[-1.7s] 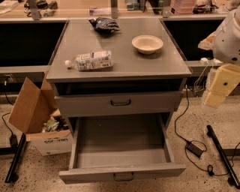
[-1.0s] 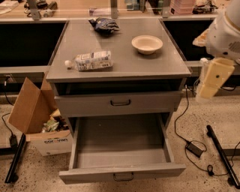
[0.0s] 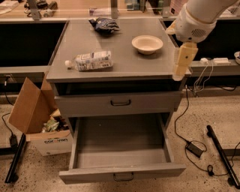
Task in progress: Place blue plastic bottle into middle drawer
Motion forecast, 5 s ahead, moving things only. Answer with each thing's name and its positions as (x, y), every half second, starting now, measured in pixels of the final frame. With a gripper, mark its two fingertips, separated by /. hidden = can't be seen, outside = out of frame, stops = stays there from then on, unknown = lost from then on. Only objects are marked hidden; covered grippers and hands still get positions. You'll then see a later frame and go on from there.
robot gripper with yellow fingers: (177, 79)/(166, 32) (158, 77)/(147, 35) (149, 75)/(138, 36) (144, 73)/(134, 35) (136, 69)/(130, 32) (128, 64)/(124, 28) (118, 63)/(115, 29) (109, 65)/(107, 32) (105, 68)/(101, 35) (99, 74)/(98, 41) (96, 75)/(95, 48)

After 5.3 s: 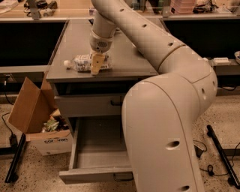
clear plastic bottle with white cap: (90, 62) (88, 66) (88, 68) (88, 68) (89, 66) (86, 71) (76, 95) (77, 99) (81, 107) (91, 124) (97, 136)
robot gripper with yellow fingers: (94, 75)/(94, 53) (93, 76)/(93, 57) (93, 78)/(93, 60) (93, 78)/(93, 59) (94, 76)/(94, 57) (93, 83)/(92, 62) (83, 107)/(78, 83) (84, 111)/(80, 87) (88, 118)/(83, 95) (96, 135)/(93, 113) (102, 147)/(100, 126)

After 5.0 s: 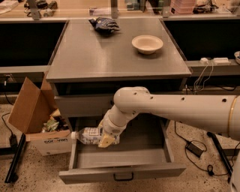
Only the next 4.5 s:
clear plastic bottle with white cap: (97, 136) (99, 138) (104, 142) (108, 145) (110, 145) (111, 146) (111, 147) (111, 149) (111, 151) (111, 153)
robot gripper with yellow fingers: (102, 147)/(100, 126) (103, 149)/(102, 128) (108, 152)/(107, 133) (111, 154)/(111, 136) (112, 154)/(113, 137) (113, 155)/(114, 139) (113, 156)/(115, 140) (114, 159)/(116, 137) (116, 160)/(119, 132) (117, 162)/(121, 128)

